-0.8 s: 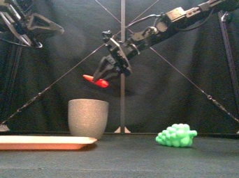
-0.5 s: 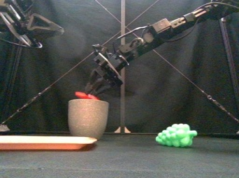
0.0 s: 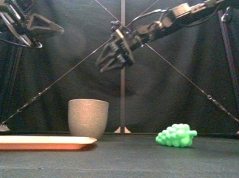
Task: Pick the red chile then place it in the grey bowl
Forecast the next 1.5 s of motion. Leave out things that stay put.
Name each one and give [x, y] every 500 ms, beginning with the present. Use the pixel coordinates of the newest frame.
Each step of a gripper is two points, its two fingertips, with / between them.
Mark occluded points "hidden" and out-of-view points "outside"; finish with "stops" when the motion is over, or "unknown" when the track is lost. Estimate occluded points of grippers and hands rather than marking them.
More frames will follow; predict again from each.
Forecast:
right gripper: [97, 65]/[102, 71] [145, 16]/[142, 27] [173, 18]/[168, 29] [202, 20]/[194, 31]

